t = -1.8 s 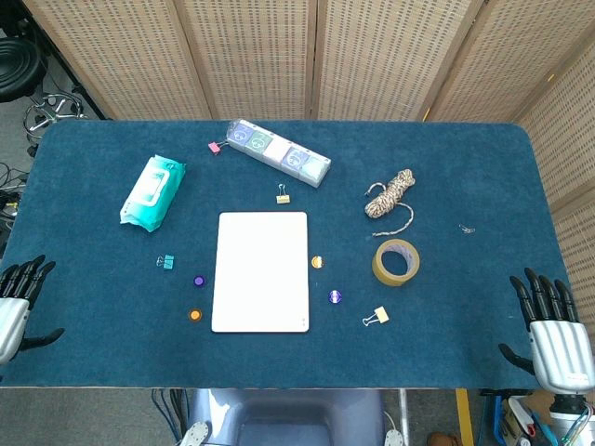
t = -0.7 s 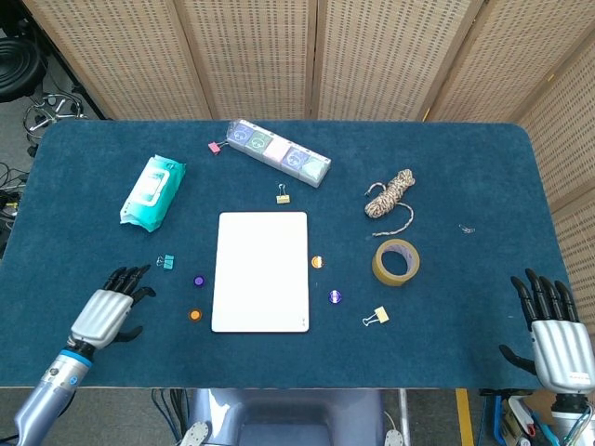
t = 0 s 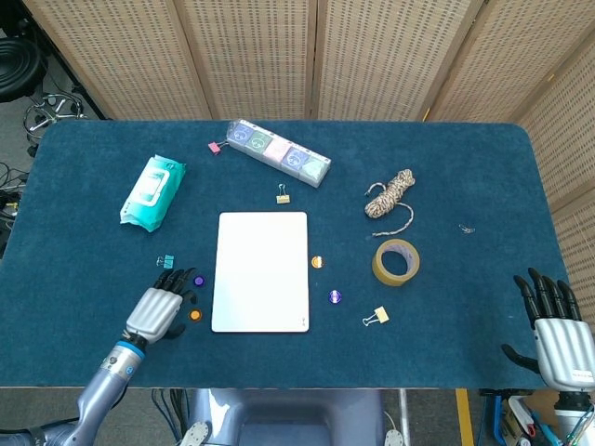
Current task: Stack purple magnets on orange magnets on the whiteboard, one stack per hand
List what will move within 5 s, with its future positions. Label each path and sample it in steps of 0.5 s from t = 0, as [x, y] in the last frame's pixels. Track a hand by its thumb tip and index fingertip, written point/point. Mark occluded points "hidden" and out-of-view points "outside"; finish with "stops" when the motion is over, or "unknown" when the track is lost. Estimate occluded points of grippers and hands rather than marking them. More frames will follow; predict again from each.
orange round magnet: [195, 315] [195, 315] [195, 315] [194, 315] [200, 304] [216, 291] [231, 282] stops
left robot hand: [184, 325]/[194, 302] [191, 324]/[199, 306] [193, 321]/[199, 308] [192, 321]/[197, 308] [197, 310]/[203, 297] [213, 298]/[220, 284] [228, 290]/[235, 276] [227, 287]/[237, 261] [196, 289]/[206, 262] [194, 289]/[201, 269] [197, 286]/[203, 272]

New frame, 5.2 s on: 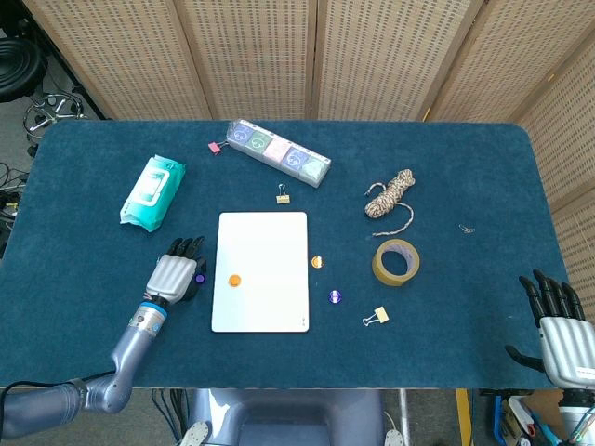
purple round magnet: [200, 279] [200, 279] [200, 280] [199, 281] [200, 280] [211, 279] [232, 279] stops
left robot hand: [197, 285]/[203, 272] [197, 285]/[203, 272] [199, 290]/[204, 274] [197, 288]/[203, 274] [198, 287]/[204, 273] [208, 286]/[214, 272] [231, 286]/[237, 272] [234, 288]/[241, 274] [233, 287]/[244, 261] [202, 286]/[214, 238] [110, 296]/[106, 230]
right robot hand: [506, 347]/[520, 277] [507, 346]/[522, 277] [508, 346]/[522, 277] [508, 346]/[522, 277] [508, 346]/[522, 277] [508, 346]/[523, 277] [509, 346]/[525, 276] [510, 345]/[527, 276] [510, 346]/[527, 276] [506, 343]/[520, 274] [486, 325]/[489, 258]

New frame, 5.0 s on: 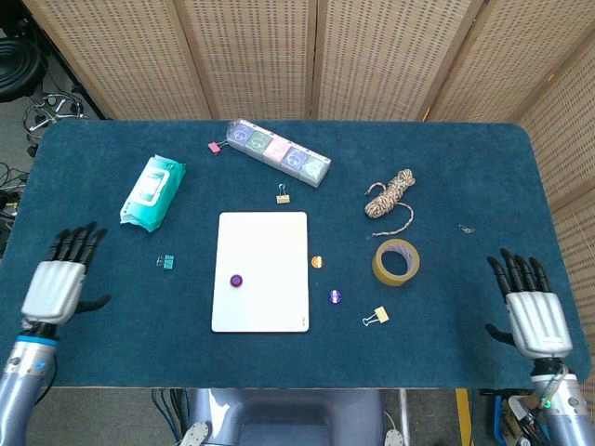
orange round magnet: [317, 262] [317, 262] [317, 262] [317, 262] [317, 262] [317, 262] [316, 264] [315, 265] [314, 264] [281, 282] [280, 282]
left robot hand: [110, 296]/[106, 230] [71, 311]/[54, 242] stops
right robot hand: [486, 325]/[489, 258] [363, 296]/[343, 245] [330, 281]/[312, 238] [324, 277]/[309, 242] [322, 277]/[310, 249] [322, 276]/[310, 251] [321, 273]/[312, 255] [320, 271]/[313, 257] [318, 270]/[313, 257] [286, 288]/[280, 274] [285, 289]/[279, 275]

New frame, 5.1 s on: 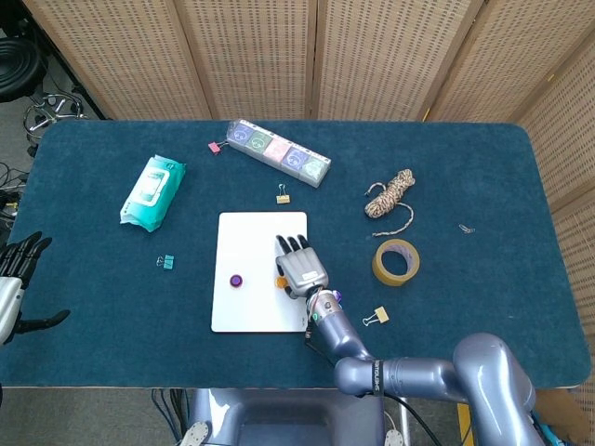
purple round magnet: [335, 296] [335, 296] hidden [335, 296] [335, 296] [335, 296] [327, 294] [307, 287] [280, 284] stops
right robot hand: [286, 288]/[281, 274] [285, 286]/[275, 267] [323, 300]/[305, 265] [333, 306]/[317, 276] [336, 305]/[328, 284] [337, 303]/[331, 288] [329, 301]/[324, 286] [310, 295]/[303, 280] [283, 292]/[277, 277] stops

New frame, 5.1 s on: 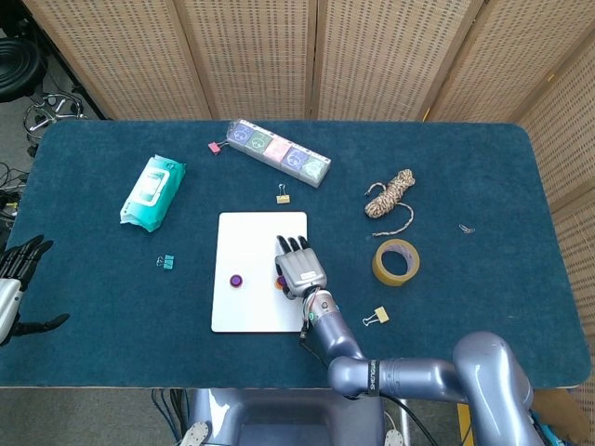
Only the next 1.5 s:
right robot hand: [284, 288]/[280, 273] [284, 288]/[276, 272] [289, 283]/[279, 264] [299, 275]/[287, 253]

